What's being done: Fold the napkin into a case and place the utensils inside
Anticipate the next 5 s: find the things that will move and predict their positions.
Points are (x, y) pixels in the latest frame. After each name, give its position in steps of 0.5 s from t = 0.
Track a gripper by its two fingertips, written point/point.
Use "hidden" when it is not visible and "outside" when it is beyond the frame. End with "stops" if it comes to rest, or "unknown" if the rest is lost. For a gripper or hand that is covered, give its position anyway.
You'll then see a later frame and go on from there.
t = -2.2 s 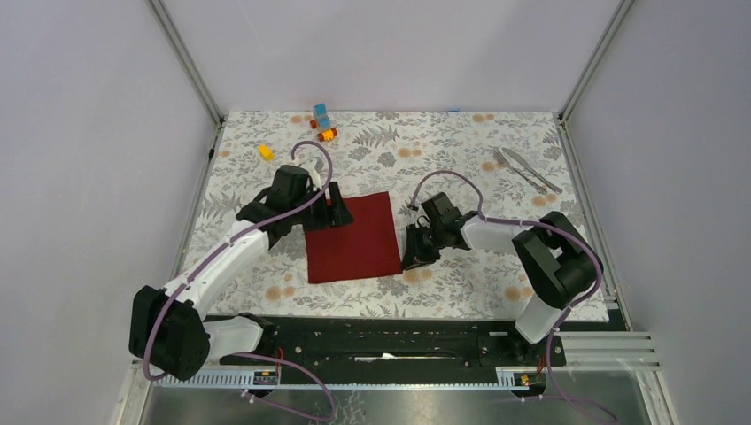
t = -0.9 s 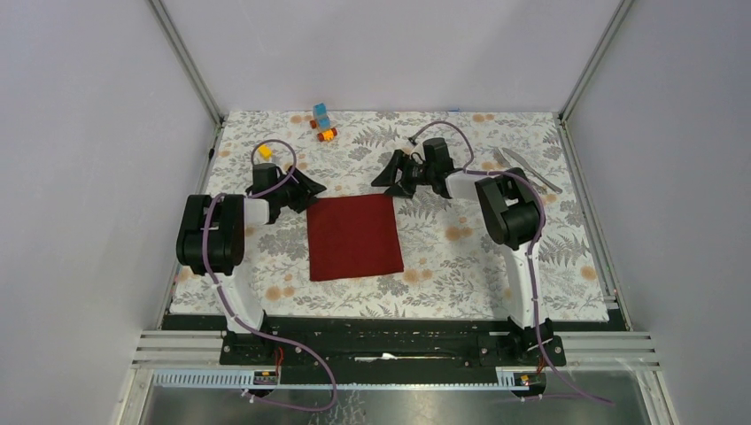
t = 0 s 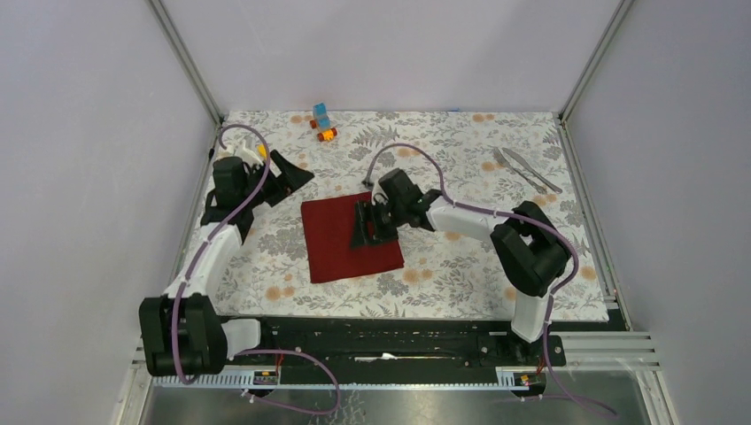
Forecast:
dark red napkin: (351, 237) (374, 236) (385, 237) (386, 237) (387, 234) (388, 231) (392, 230) (396, 229) stops
robot's left gripper: (295, 187)/(312, 174) (310, 218)/(327, 207) (297, 213)/(319, 203) (296, 214)/(318, 203) (294, 217)/(317, 205) (327, 264)/(339, 238) (341, 248)/(345, 226) (351, 222)/(359, 205) (365, 216)/(380, 196) (353, 210)/(361, 202) (364, 209)/(365, 207)
robot's right gripper: (352, 245)/(369, 243) (398, 244)/(411, 244) (358, 280)/(377, 260) (378, 293)/(390, 279) (385, 281)/(385, 281) (387, 272)/(387, 272) (391, 264)/(391, 264) (403, 261)/(403, 261) (413, 253)/(413, 253) stops

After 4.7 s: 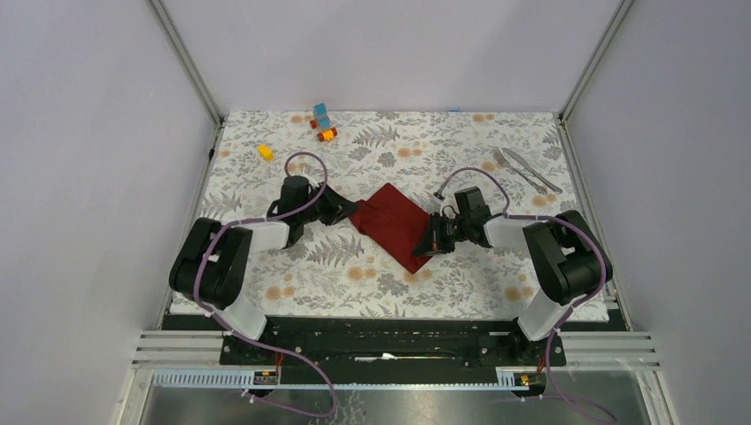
dark red napkin: (401, 228) (401, 228) (401, 228) (401, 228) (401, 228) (401, 228) (401, 228) (401, 228) (398, 229) (386, 238) (377, 249)
robot's left gripper: (357, 208)/(359, 206) (368, 203)/(369, 201) (370, 204)/(370, 203) (369, 205)/(369, 205) (370, 202)/(370, 202) (370, 203)/(370, 203) (370, 202)/(370, 202) (371, 202)/(371, 201) (358, 188)/(369, 178) (338, 242)/(352, 235) (357, 273)/(382, 274)
robot's right gripper: (414, 252)/(414, 252) (413, 251)/(414, 251) (406, 243)/(421, 245) (419, 248)/(425, 248) (405, 230)/(428, 227) (353, 230)/(363, 230) (373, 248)/(382, 249) (405, 276)/(418, 280) (411, 215)/(419, 217) (373, 263)/(379, 264) (432, 207)/(455, 218)

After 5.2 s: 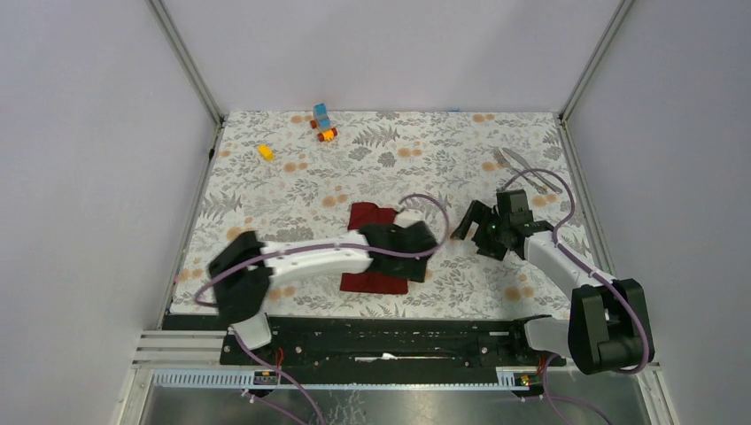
robot's left gripper: (389, 269)/(417, 274) (394, 276)/(413, 281) (404, 279)/(406, 280) (400, 277)/(400, 277) (399, 272)/(399, 272) (401, 272)/(401, 272) (394, 247)/(406, 246) (375, 227)/(375, 227) (377, 226)/(377, 226) (373, 229)/(375, 228) (356, 229)/(362, 227)
robot's right gripper: (451, 236)/(475, 250) (453, 238)/(477, 251) (446, 237)/(469, 249) (426, 233)/(443, 246) (398, 224)/(408, 238) (403, 229)/(405, 232) (406, 232)/(406, 232) (406, 230)/(406, 230) (386, 223)/(386, 223) (370, 223)/(370, 223) (371, 225)/(371, 225)

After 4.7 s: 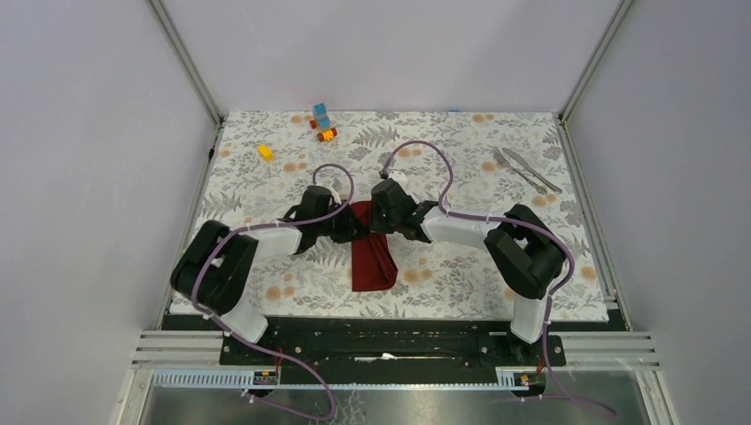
robot's left gripper: (367, 234)/(370, 232) (355, 241)/(360, 239) (359, 239)/(362, 237) (348, 248)/(355, 244) (344, 234)/(349, 230) (348, 231)/(349, 230) (343, 233)/(347, 231) (330, 232)/(339, 227) (358, 222)/(359, 221) stops
robot's right gripper: (371, 224)/(371, 224) (369, 226)/(369, 226) (365, 227)/(365, 227) (362, 227)/(362, 227) (359, 230)/(359, 230) (354, 230)/(354, 230) (351, 234)/(353, 234) (342, 232)/(353, 232) (358, 241)/(359, 241) (355, 277)/(356, 277) (363, 283)/(364, 283)

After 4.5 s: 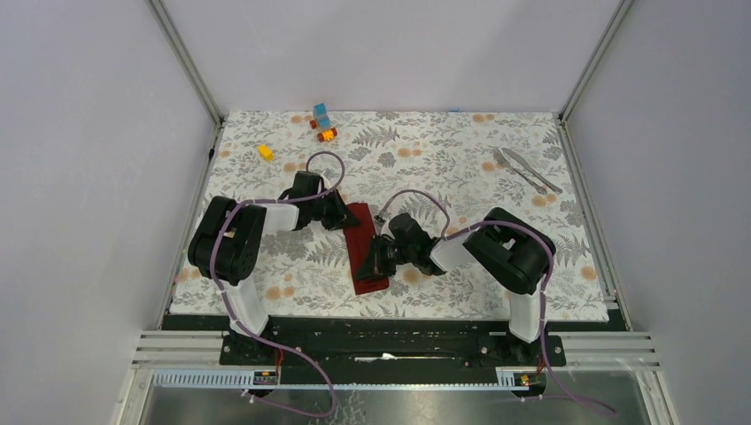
robot's left gripper: (358, 222)/(358, 222) (357, 219)/(359, 218) (331, 180)/(342, 175) (312, 224)/(325, 217) (313, 233)/(326, 225) (313, 235)/(326, 227) (315, 239)/(328, 231) (333, 233)/(343, 230) (340, 228)/(348, 228) (345, 222)/(352, 222) (347, 225)/(353, 225)
robot's right gripper: (355, 278)/(356, 278) (363, 283)/(364, 283) (366, 280)/(378, 277) (348, 225)/(361, 220) (346, 226)/(357, 220) (347, 226)/(354, 222) (351, 223)/(351, 223) (355, 220)/(355, 220) (358, 220)/(358, 220) stops

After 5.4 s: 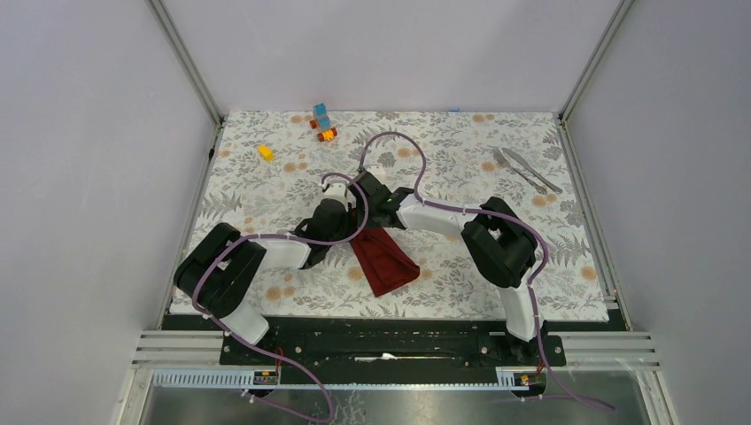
dark red napkin: (379, 252) (380, 254) (381, 255) (377, 256) (375, 255) (373, 255) (369, 254) stops
robot's left gripper: (348, 224)/(354, 224) (349, 221)/(349, 221) (348, 223)/(348, 223) (349, 222)/(349, 222) (349, 222)/(349, 222) (349, 221)/(349, 221) (345, 225)/(345, 225) (337, 225)/(337, 225) (336, 223)/(336, 223) (336, 223)/(336, 223) (313, 227)/(327, 219)
robot's right gripper: (362, 223)/(362, 223) (362, 225)/(362, 225) (361, 232)/(361, 232) (356, 234)/(356, 234) (356, 236)/(356, 236) (353, 233)/(353, 233) (345, 229)/(345, 229) (342, 233)/(346, 233) (351, 227)/(354, 227) (339, 227)/(339, 227) (336, 228)/(336, 228)

